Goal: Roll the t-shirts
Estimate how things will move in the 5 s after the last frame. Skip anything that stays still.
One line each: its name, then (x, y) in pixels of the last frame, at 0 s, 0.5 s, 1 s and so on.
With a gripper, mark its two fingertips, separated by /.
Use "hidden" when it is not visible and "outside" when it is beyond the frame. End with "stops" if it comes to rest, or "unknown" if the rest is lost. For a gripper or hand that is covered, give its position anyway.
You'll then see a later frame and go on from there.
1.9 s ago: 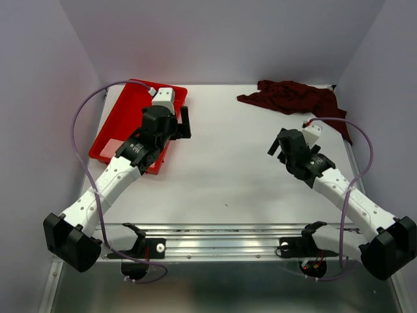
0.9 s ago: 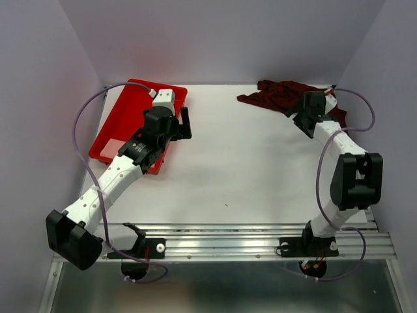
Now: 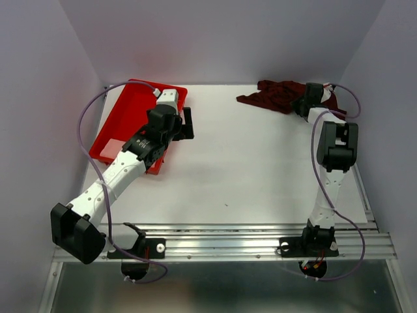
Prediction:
dark red t-shirt: (298, 100) (291, 121) (251, 165) (251, 165) (251, 165) (255, 163) (248, 123) (264, 97) (248, 120) (275, 127) (302, 134)
robot's left gripper: (168, 126)/(190, 126) (171, 124)/(193, 123) (176, 123)/(198, 122) (196, 154)/(215, 153) (206, 161)/(218, 160) (215, 140)/(215, 140) (199, 84)/(199, 84) (171, 53)/(171, 53) (180, 60)/(180, 60) (187, 64)/(187, 64) (204, 86)/(204, 86)
robot's right gripper: (293, 105)/(293, 105) (279, 106)/(279, 106) (254, 149)/(267, 156) (271, 162)/(290, 172) (267, 168)/(284, 178) (261, 175)/(267, 179) (277, 116)/(277, 116) (342, 68)/(342, 68) (321, 81)/(321, 81) (346, 81)/(346, 81) (404, 66)/(404, 66)

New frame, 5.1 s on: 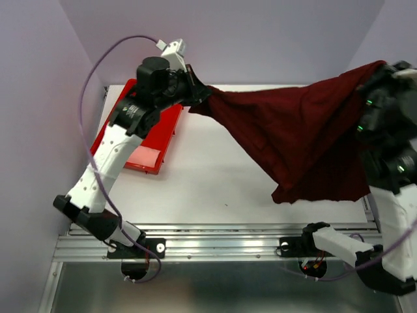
dark red t-shirt: (308, 136) (283, 150) (278, 153) (278, 153) (278, 152) (278, 151) (277, 151) (276, 150) (275, 149) (274, 149) (270, 148)
robot's left gripper: (211, 91)/(211, 91) (207, 125)/(223, 121) (205, 139)/(217, 138) (205, 149)/(217, 149) (205, 148)/(216, 148) (197, 141)/(209, 141) (191, 144)/(206, 143) (185, 153)/(198, 150) (190, 151)/(202, 146) (199, 145)/(199, 145) (192, 125)/(192, 125)
robot's right gripper: (378, 59)/(378, 59) (282, 110)/(299, 111) (282, 138)/(297, 144) (274, 168)/(282, 172) (275, 169)/(275, 169) (267, 117)/(267, 117) (252, 89)/(266, 99) (268, 121)/(284, 131) (280, 164)/(297, 178) (283, 183)/(299, 199) (282, 204)/(293, 217)

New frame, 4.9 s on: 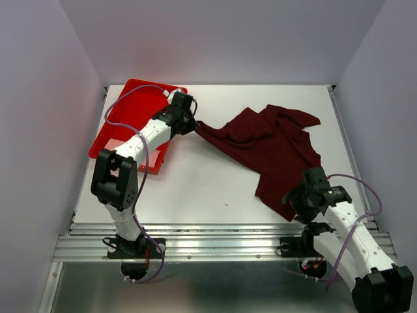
dark red t-shirt: (271, 149) (268, 147) (266, 146) (264, 143) (263, 142) (262, 142) (266, 136) (284, 111) (275, 114) (257, 145) (259, 125)
robot's left gripper: (194, 128)/(194, 128) (189, 125)/(189, 125) (189, 130)/(189, 130) (197, 137)/(197, 137) (198, 132)/(198, 132) (198, 134)/(198, 134) (197, 131)/(197, 131) (200, 73)/(200, 73) (181, 49)/(181, 49) (190, 71)/(190, 71) (188, 68)/(188, 68)
robot's right gripper: (282, 203)/(294, 217) (278, 204)/(286, 215) (281, 193)/(281, 193) (284, 167)/(296, 176) (282, 184)/(296, 197) (283, 180)/(289, 185) (290, 168)/(290, 168) (343, 89)/(343, 89) (385, 69)/(385, 69) (338, 88)/(338, 88) (343, 86)/(343, 86)

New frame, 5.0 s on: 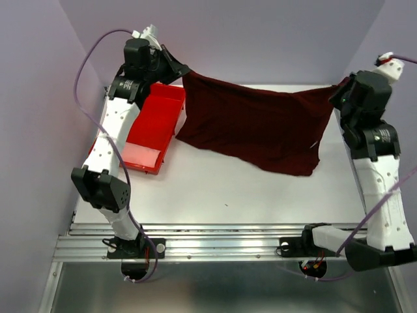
dark red t-shirt: (259, 125) (281, 94) (252, 133) (248, 168) (252, 175) (253, 172) (251, 175) (249, 178) (246, 180) (243, 181) (241, 182)
robot's left gripper: (187, 68)/(187, 68) (147, 24)/(147, 24) (126, 28)/(126, 28) (207, 80)/(207, 80) (218, 94)/(218, 94) (222, 88)/(222, 88) (219, 98)/(219, 98) (214, 99)/(214, 99) (211, 101)/(211, 101) (209, 103)/(209, 103) (198, 109)/(211, 109)
robot's right gripper: (343, 86)/(343, 86) outside outside (350, 127)/(350, 127) (340, 143)/(340, 143) (337, 140)/(337, 140) (329, 153)/(329, 153) (318, 166)/(318, 166) (305, 172)/(305, 172) (295, 182)/(295, 182) (285, 182)/(296, 194)

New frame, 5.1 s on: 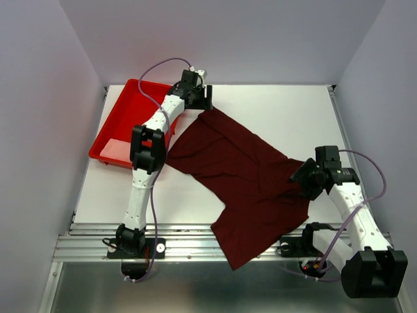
dark red t-shirt: (241, 183) (242, 182) (248, 181) (254, 179) (254, 179) (253, 179) (253, 179) (253, 179) (250, 174) (247, 168) (246, 167)
robot's left gripper: (199, 108)/(212, 108) (218, 110)/(226, 110) (215, 119)/(221, 119) (215, 118)/(221, 118) (213, 114)/(219, 114) (211, 112)/(218, 111) (210, 122)/(217, 122) (209, 127)/(215, 126) (206, 126)/(213, 125) (196, 119)/(202, 118) (193, 117)/(203, 115)
robot's right gripper: (289, 181)/(299, 192) (303, 172)/(306, 176) (309, 171)/(311, 174) (313, 159)/(321, 169) (308, 177)/(314, 186) (302, 191)/(307, 198) (301, 188)/(305, 194) (305, 170)/(311, 180) (301, 170)/(305, 174) (292, 155)/(295, 159) (301, 156)/(307, 163)

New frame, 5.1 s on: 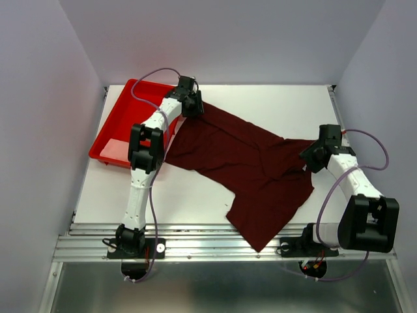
red plastic tray: (138, 125) (138, 125) (138, 125) (128, 124) (126, 124) (117, 124) stops
rolled pink t-shirt: (130, 153) (130, 153) (130, 153) (125, 153) (124, 153) (114, 153) stops
robot's left gripper: (193, 116)/(203, 114) (192, 122)/(201, 121) (181, 128)/(190, 127) (168, 127)/(177, 126) (167, 134)/(177, 133) (155, 140)/(164, 139) (192, 105)/(201, 103) (195, 117)/(203, 115) (195, 117)/(203, 115) (198, 116)/(198, 116) (198, 108)/(198, 108)
robot's right gripper: (301, 159)/(307, 166) (302, 165)/(308, 172) (300, 163)/(307, 172) (300, 164)/(306, 172) (299, 164)/(306, 173) (299, 164)/(306, 173) (299, 164)/(306, 172) (300, 164)/(308, 173) (300, 164)/(308, 173) (300, 164)/(308, 174) (296, 173)/(302, 179)

